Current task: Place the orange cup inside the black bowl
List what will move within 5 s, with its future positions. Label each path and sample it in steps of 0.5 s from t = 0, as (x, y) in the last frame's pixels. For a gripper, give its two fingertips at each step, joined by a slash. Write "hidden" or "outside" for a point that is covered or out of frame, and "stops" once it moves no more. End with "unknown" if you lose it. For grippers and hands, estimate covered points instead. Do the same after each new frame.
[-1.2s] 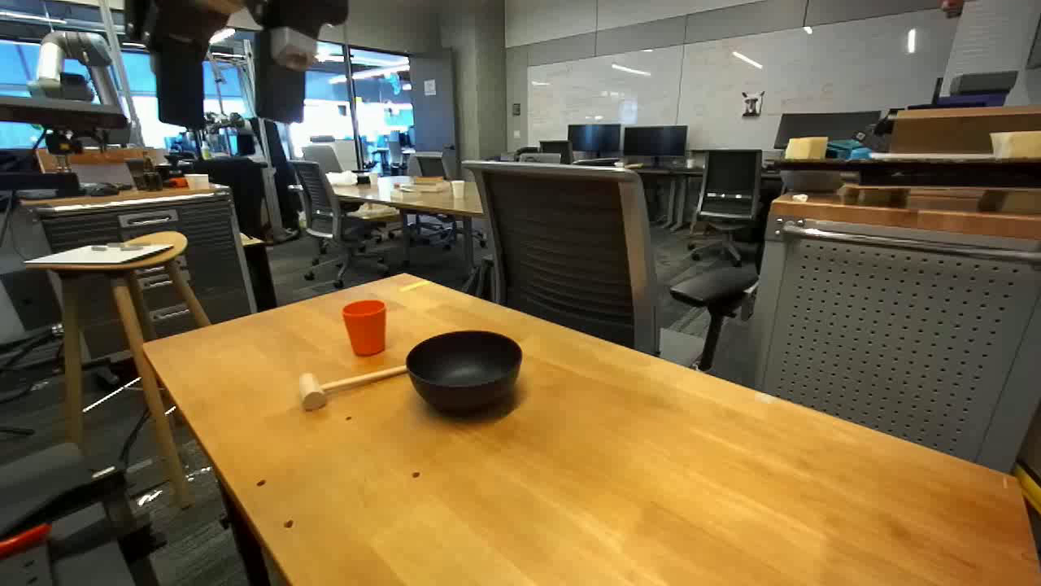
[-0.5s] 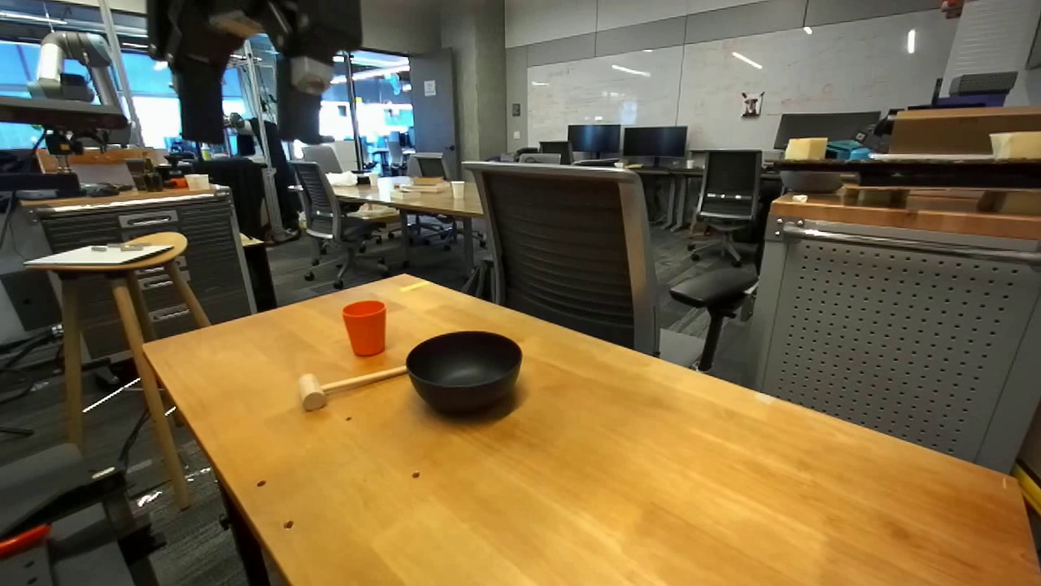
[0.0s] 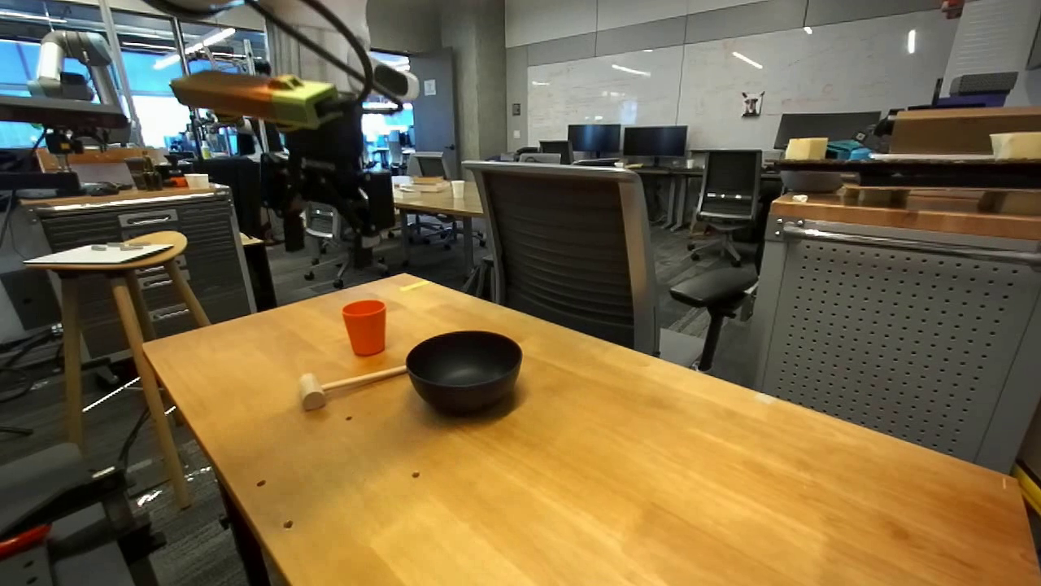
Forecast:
orange cup: (366, 327) (366, 327) (366, 327) (366, 327) (359, 329) (383, 319) (412, 308) (484, 262) (448, 325) (410, 380) (406, 378)
black bowl: (464, 371) (464, 371) (464, 371) (464, 371) (464, 371) (464, 371) (464, 371) (464, 371) (447, 382) (428, 391) (412, 394)
gripper: (363, 268)/(298, 253) (333, 323)/(275, 313) (340, 327)/(285, 324) (356, 309)/(303, 313) (347, 333)/(312, 335) (343, 333)/(337, 333) (385, 318)/(380, 318) (469, 261)/(464, 263) (441, 349)/(435, 349) (391, 380)/(385, 379) (398, 373)/(380, 372)

